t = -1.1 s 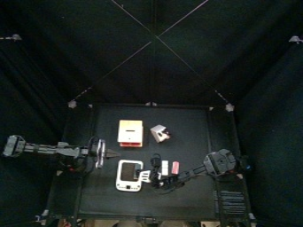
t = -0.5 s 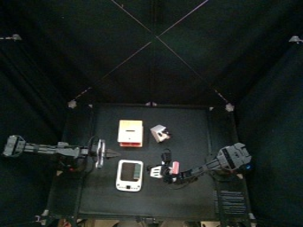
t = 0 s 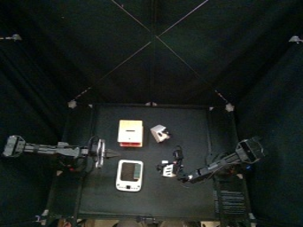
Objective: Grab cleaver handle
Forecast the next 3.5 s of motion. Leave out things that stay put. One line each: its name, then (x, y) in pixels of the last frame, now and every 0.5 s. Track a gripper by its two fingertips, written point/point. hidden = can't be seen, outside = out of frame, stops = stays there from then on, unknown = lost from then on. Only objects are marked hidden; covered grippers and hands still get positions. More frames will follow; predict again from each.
robot's right gripper: (155, 166)/(162, 165) (159, 165)/(167, 163) (161, 161)/(169, 158) (162, 156)/(171, 152) (161, 144)/(170, 139) (156, 138)/(164, 133) stops

